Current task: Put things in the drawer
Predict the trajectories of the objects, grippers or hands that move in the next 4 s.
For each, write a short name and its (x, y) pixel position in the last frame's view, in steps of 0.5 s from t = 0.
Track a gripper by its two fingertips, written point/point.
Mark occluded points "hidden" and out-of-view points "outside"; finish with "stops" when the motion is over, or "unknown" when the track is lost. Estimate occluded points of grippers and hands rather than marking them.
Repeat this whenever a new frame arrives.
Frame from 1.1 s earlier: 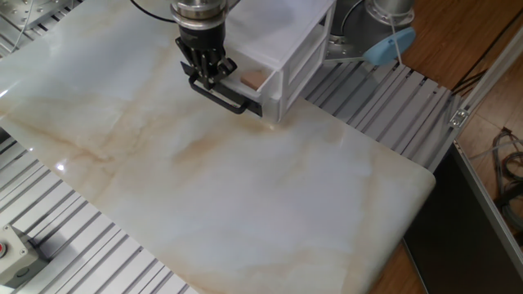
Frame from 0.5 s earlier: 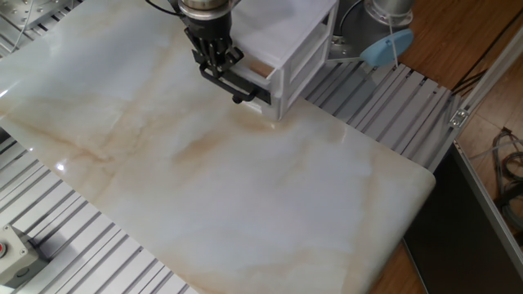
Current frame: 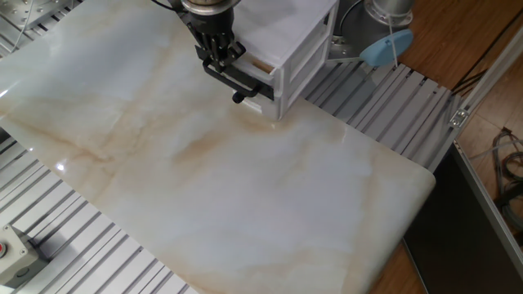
white drawer with black handle: (260, 53) (262, 50) (266, 46) (267, 44) stops
gripper: (222, 67)/(222, 67) (224, 62)/(224, 62) (228, 59)/(227, 59) (231, 57)/(230, 57) (232, 56)/(232, 56) (233, 55)/(232, 55) (229, 55)/(229, 55) (214, 50)/(214, 49) (167, 62)/(167, 62)

